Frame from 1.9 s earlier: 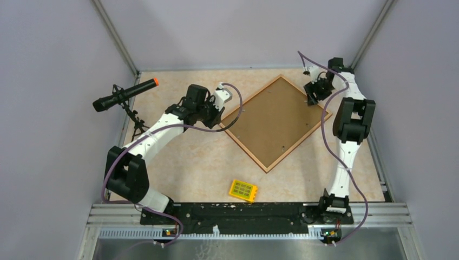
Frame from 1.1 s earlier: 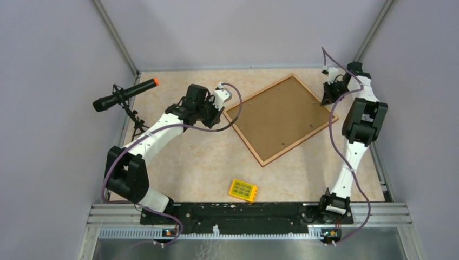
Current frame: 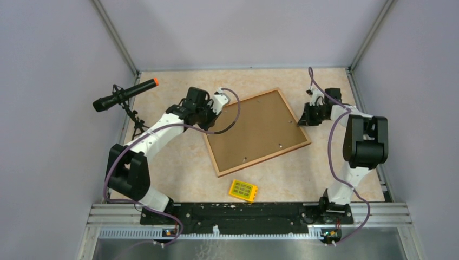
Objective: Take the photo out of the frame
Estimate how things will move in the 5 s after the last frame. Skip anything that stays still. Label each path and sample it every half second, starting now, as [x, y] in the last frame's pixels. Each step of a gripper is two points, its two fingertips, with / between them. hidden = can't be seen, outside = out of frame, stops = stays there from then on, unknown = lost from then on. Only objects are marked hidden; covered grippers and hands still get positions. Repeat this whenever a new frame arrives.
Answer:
robot's left gripper: [211, 122]/[213, 124] [206, 127]/[208, 129] [206, 125]/[207, 127] [206, 127]/[208, 129] [209, 130]/[210, 132] [210, 129]/[211, 131] [213, 125]/[214, 127] [208, 118]/[210, 120] [178, 144]/[179, 146] [164, 145]/[165, 148] [162, 138]/[166, 143]

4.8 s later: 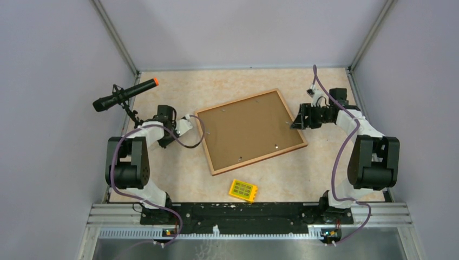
wooden picture frame: [249, 129] [249, 129] [249, 129] [249, 129] [249, 129] [249, 127] [248, 113] [252, 112] [257, 111] stops
robot's left gripper: [163, 142]/[164, 145] [164, 135]/[170, 143] [190, 125]/[196, 136] [235, 140]/[239, 152] [253, 158]/[255, 170] [254, 158]/[255, 162] [259, 142]/[259, 142] [267, 136]/[267, 136] [273, 135]/[273, 135] [277, 133]/[277, 133] [278, 134]/[278, 134]
robot's right gripper: [291, 127]/[299, 126] [291, 127]/[299, 126] [290, 126]/[299, 125] [296, 115]/[313, 111] [301, 111]/[318, 111] [307, 112]/[321, 119] [301, 114]/[311, 124] [287, 123]/[293, 134] [276, 122]/[280, 132] [275, 124]/[277, 129] [276, 120]/[278, 127]

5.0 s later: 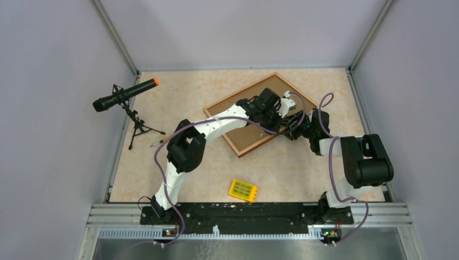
wooden picture frame: [259, 111] [271, 96] [286, 78] [289, 66] [267, 86] [266, 105] [264, 108] [259, 111] stops
sunset photo: hidden hidden hidden hidden [266, 87] [265, 105] [262, 108] [259, 111] stops
robot's left gripper: [278, 134]/[278, 134] [277, 128]/[283, 136] [245, 96]/[256, 111] [222, 88]/[236, 102] [192, 72]/[210, 80] [192, 75]/[209, 83] [193, 81]/[209, 90] [194, 82]/[210, 91] [205, 92]/[218, 103] [225, 131]/[234, 145] [226, 145]/[233, 160]
robot's right gripper: [276, 120]/[278, 126] [281, 116]/[282, 118] [300, 85]/[302, 87] [304, 74]/[308, 72] [278, 102]/[280, 99] [268, 125]/[268, 122] [264, 133]/[265, 129] [250, 145]/[255, 127] [259, 127]/[269, 111] [271, 89]/[284, 81] [267, 80]/[280, 74]

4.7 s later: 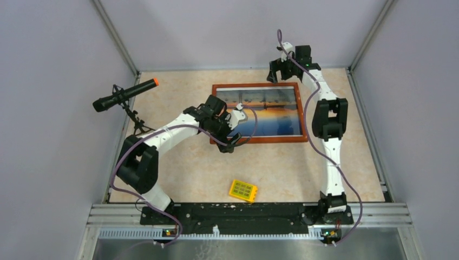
wooden picture frame: [258, 113] [258, 113] [259, 114] [259, 113] [258, 114] [250, 117] [246, 120] [246, 125] [249, 130] stops
sunset photo: [258, 113] [258, 113] [259, 114] [259, 113] [258, 114] [250, 117] [246, 120] [246, 125] [249, 130] stops
robot's left gripper: [225, 136]/[233, 151] [227, 148]/[233, 162] [226, 146]/[233, 160] [219, 135]/[229, 147] [219, 117]/[229, 128] [216, 112]/[227, 120] [217, 101]/[228, 108] [238, 98]/[247, 108] [252, 99]/[260, 110] [252, 94]/[261, 104] [228, 110]/[234, 126]
robot's right gripper: [267, 79]/[280, 73] [270, 82]/[279, 79] [280, 84]/[282, 82] [286, 90]/[287, 90] [295, 110]/[295, 110] [287, 124]/[288, 123] [268, 144]/[268, 144] [252, 165]/[253, 164] [242, 168]/[243, 167] [240, 146]/[246, 139] [282, 125]/[293, 122]

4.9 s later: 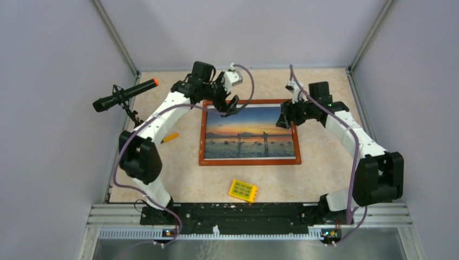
robot's left gripper: [230, 96]/[238, 112] [230, 153]/[231, 169] [235, 158]/[235, 169] [237, 161]/[237, 161] [237, 159]/[237, 160] [236, 162]/[236, 162] [237, 159]/[237, 159] [237, 158]/[237, 159] [242, 154]/[242, 165] [251, 162]/[251, 162] [251, 163]/[251, 163]
robot's right gripper: [276, 124]/[286, 119] [285, 134]/[298, 130] [284, 134]/[297, 129] [285, 134]/[298, 129] [285, 134]/[298, 129] [279, 139]/[288, 136] [273, 153]/[277, 151] [273, 152]/[277, 150] [276, 152]/[278, 151] [275, 152]/[278, 151] [273, 145]/[278, 142]

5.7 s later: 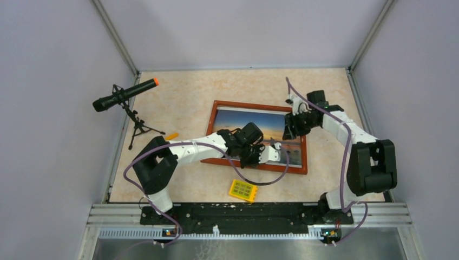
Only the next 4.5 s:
wooden picture frame: [255, 136] [262, 138] [256, 130] [255, 125] [255, 123] [255, 123] [255, 123] [254, 119] [253, 113] [253, 111]
sunset photo: [255, 136] [255, 136] [254, 135] [253, 134] [253, 134] [253, 134] [253, 134] [253, 129] stops
robot's left gripper: [256, 166]/[256, 166] [260, 167]/[260, 167] [257, 160]/[257, 160] [255, 155]/[255, 155] [254, 144]/[254, 157] [257, 139]/[258, 156] [258, 141]/[259, 159] [258, 137]/[260, 152] [254, 133]/[256, 142] [255, 133]/[257, 144]
robot's right gripper: [284, 138]/[290, 135] [271, 130]/[278, 128] [270, 126]/[280, 122] [280, 135]/[290, 131] [281, 138]/[291, 133] stops

